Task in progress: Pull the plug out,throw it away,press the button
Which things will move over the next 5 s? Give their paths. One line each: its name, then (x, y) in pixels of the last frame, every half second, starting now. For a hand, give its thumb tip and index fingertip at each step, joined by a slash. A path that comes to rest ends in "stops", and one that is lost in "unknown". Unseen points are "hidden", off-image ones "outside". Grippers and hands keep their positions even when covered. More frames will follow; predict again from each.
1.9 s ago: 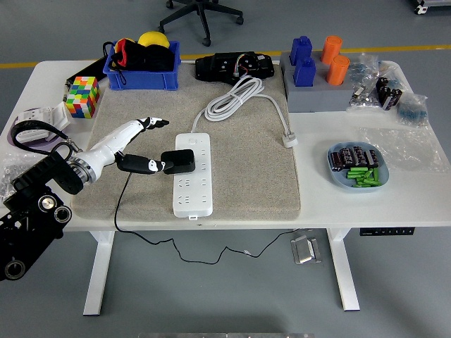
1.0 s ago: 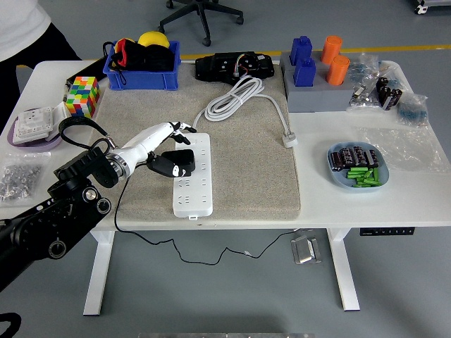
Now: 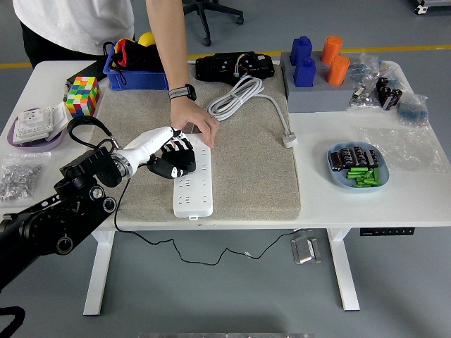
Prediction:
black power adapter plug: (178, 161) (183, 151) (146, 137) (145, 149) (141, 156) stops
white and black robot hand: (186, 173)/(192, 148) (191, 163)/(195, 137) (156, 147)/(156, 123) (155, 158)/(155, 135) (155, 154)/(156, 123) (180, 138)/(185, 100) (199, 134)/(208, 129) (194, 134)/(203, 139) (188, 135)/(197, 139) (185, 140)/(194, 140) (185, 141)/(194, 136)
human hand with wristwatch: (175, 132)/(207, 144) (177, 131)/(208, 144) (180, 132)/(216, 144) (185, 132)/(216, 144) (186, 132)/(216, 144) (185, 132)/(215, 143) (185, 132)/(213, 142) (186, 132)/(210, 137) stops

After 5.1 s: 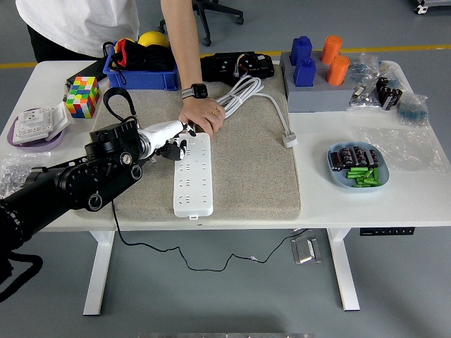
white and black robot hand: (185, 142)/(195, 135) (186, 144)/(196, 143) (183, 142)/(193, 142) (178, 142)/(189, 143) (184, 130)/(195, 129) (151, 112)/(159, 102) (121, 112)/(114, 82) (110, 117)/(91, 81) (104, 113)/(85, 80) (100, 113)/(83, 82) (97, 113)/(81, 82)
human hand with wristwatch: (185, 129)/(210, 136) (185, 129)/(210, 136) (185, 130)/(210, 137) (187, 131)/(209, 137) (186, 130)/(209, 137) (182, 116)/(205, 123) (124, 53)/(139, 59) (61, 30)/(68, 32) outside outside outside

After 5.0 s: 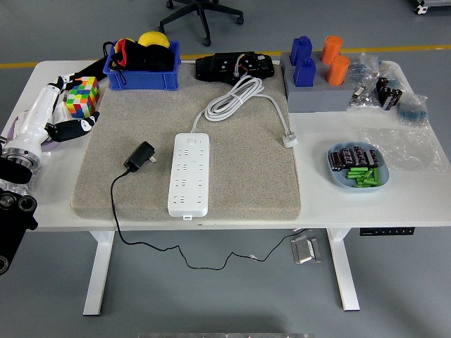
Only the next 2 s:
white and black robot hand: (97, 113)/(81, 82) (92, 110)/(76, 80) (89, 111)/(74, 83) (88, 113)/(73, 85) (85, 113)/(72, 86)

